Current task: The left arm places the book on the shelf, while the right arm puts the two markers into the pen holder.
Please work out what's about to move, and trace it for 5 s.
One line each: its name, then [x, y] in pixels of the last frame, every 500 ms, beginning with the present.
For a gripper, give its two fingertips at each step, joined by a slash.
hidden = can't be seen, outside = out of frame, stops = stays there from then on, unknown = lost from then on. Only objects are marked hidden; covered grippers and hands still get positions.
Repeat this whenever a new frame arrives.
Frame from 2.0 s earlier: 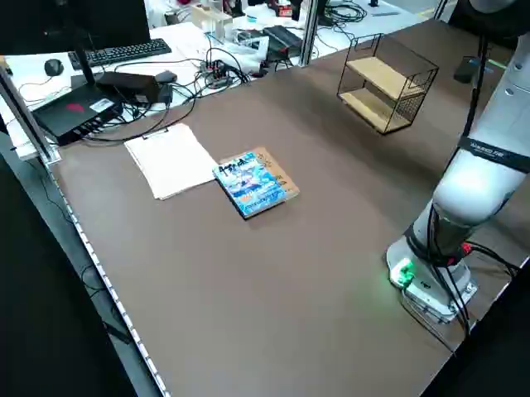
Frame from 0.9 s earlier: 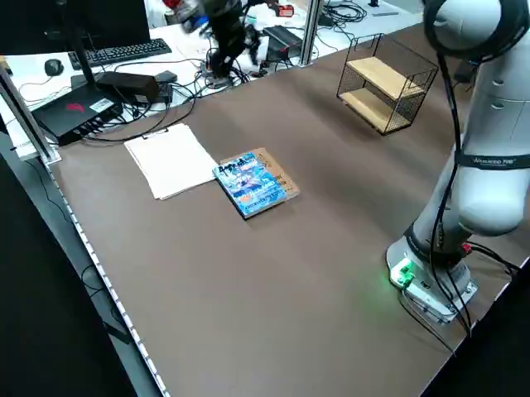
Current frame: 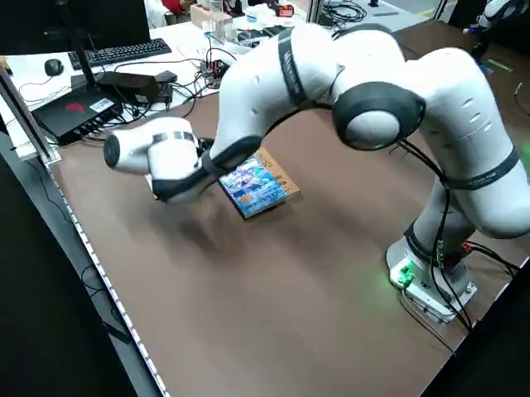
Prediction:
blue book: [249, 184] [249, 184] [252, 181] [264, 159] [280, 126] [296, 92] hidden hidden hidden hidden [379, 70]
blue marker: [482, 66] [482, 66] [486, 54] [484, 46] [478, 44] [472, 43] hidden hidden hidden hidden hidden
left gripper: [213, 198]/[223, 170] [223, 200]/[231, 176] [232, 193]/[235, 182] [245, 168]/[246, 163] [261, 133]/[262, 129] [277, 99]/[278, 94] [306, 78]/[307, 73] [341, 65]/[341, 60] [358, 62]/[359, 57] [361, 69]/[362, 64] [363, 75]/[364, 70]
right gripper: [473, 61]/[481, 55] [474, 64]/[479, 60] [477, 52]/[480, 49] [477, 43]/[480, 40] [474, 42]/[477, 38] [471, 40]/[474, 35] [471, 39]/[475, 34] [472, 40]/[478, 33] [475, 44]/[482, 37] [482, 51]/[488, 45] [488, 58]/[493, 54]

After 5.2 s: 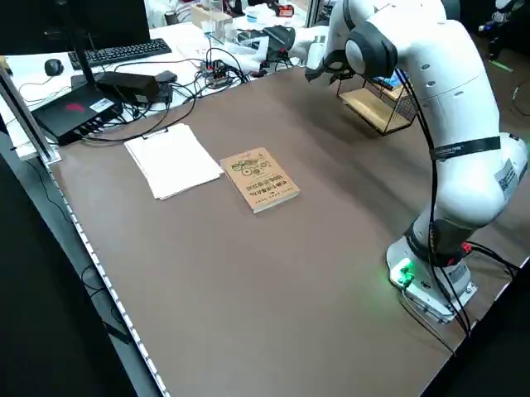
green marker: [500, 65] hidden hidden hidden hidden hidden [473, 51] [470, 60] [468, 65] stops
left gripper: [364, 78]/[365, 73] [351, 81]/[357, 70] [338, 83]/[349, 67] [326, 86]/[341, 64] outside outside outside outside outside outside outside
right gripper: [490, 61]/[495, 57] [487, 53]/[491, 49] [483, 44]/[487, 41] [480, 36]/[483, 33] [477, 36]/[480, 33] [473, 36]/[477, 34] [471, 37]/[476, 34] [471, 38]/[478, 33] [470, 39]/[479, 32] outside outside

